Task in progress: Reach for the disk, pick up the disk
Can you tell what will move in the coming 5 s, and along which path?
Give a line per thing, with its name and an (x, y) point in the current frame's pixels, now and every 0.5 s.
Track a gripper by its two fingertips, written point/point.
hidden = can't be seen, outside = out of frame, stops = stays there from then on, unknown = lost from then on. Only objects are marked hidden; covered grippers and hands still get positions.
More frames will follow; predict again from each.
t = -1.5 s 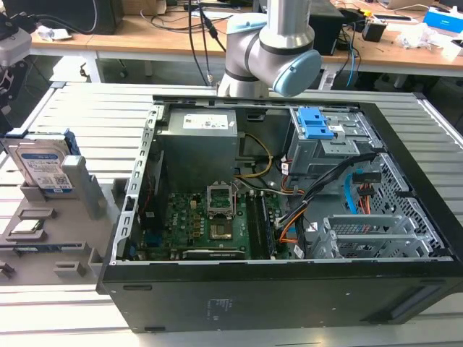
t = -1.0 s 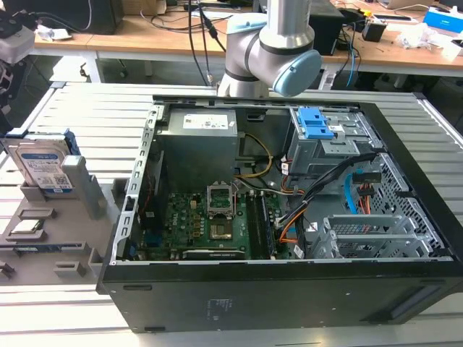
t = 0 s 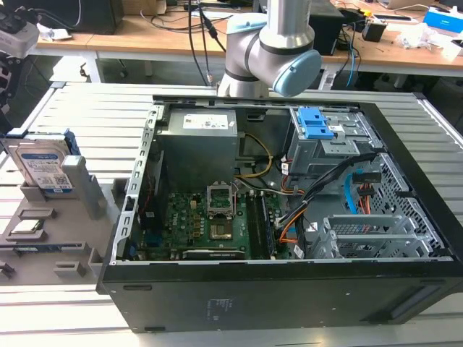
gripper: (2, 127)/(1, 127) (2, 127)/(1, 127) (1, 127)/(1, 127) (1, 127)/(1, 128) (1, 128)/(0, 128) (1, 128)/(0, 128) (0, 128)/(0, 128) (0, 128)/outside (0, 128)/outside (0, 128)/outside (5, 122)/outside

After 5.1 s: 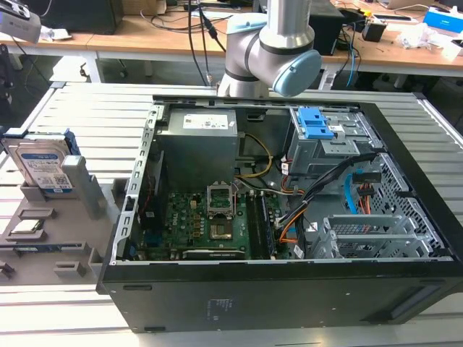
gripper: (7, 120)/outside (9, 116)/outside (15, 108)/outside (16, 107)/outside (15, 107)/outside (17, 111)/(2, 131) (19, 113)/(4, 133) (20, 115)/(5, 136) (21, 118)/(7, 138) (23, 120)/(9, 141) (24, 123)/(10, 143)

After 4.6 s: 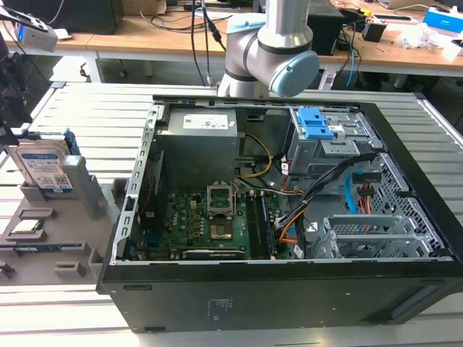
gripper: (23, 121)/(9, 141) (24, 123)/(10, 143) (25, 125)/(12, 145) (26, 127)/(13, 147) (28, 128)/(15, 148) (29, 130)/(16, 150) (32, 137)/(20, 156) (33, 139)/(22, 159) (34, 140)/(22, 160) (33, 145)/(26, 157) (33, 146)/(26, 157)

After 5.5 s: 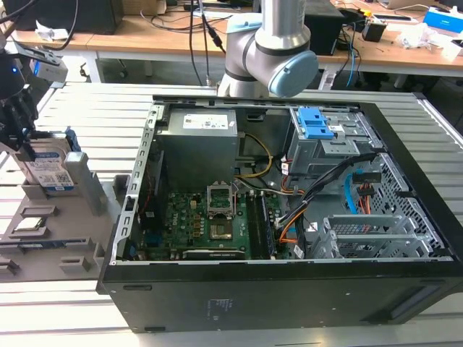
hard disk in blue caddy: (48, 163) (47, 162) (47, 161) (47, 160) (46, 158) (45, 155) (43, 150) (40, 145) (38, 140) (36, 135) (33, 131)
gripper: (33, 147)/(27, 158) (31, 144)/(24, 154) (31, 143)/(24, 154) (31, 143)/(24, 154) (31, 143)/(24, 154) (29, 140)/(22, 151) (24, 132)/(17, 143) (20, 125)/(13, 136) (17, 120)/(10, 130) (15, 116)/(8, 126) (12, 109)/(4, 120)

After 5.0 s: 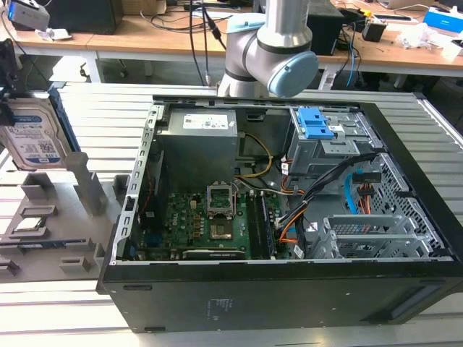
hard disk in blue caddy: (33, 131) (31, 125) (29, 119) (27, 114) (24, 105) (20, 96) (18, 89) (15, 80) (13, 71) (11, 61) (9, 54)
gripper: (12, 109)/(4, 120) (9, 103)/(0, 114) (5, 97)/outside (1, 90)/outside outside outside outside outside outside outside outside

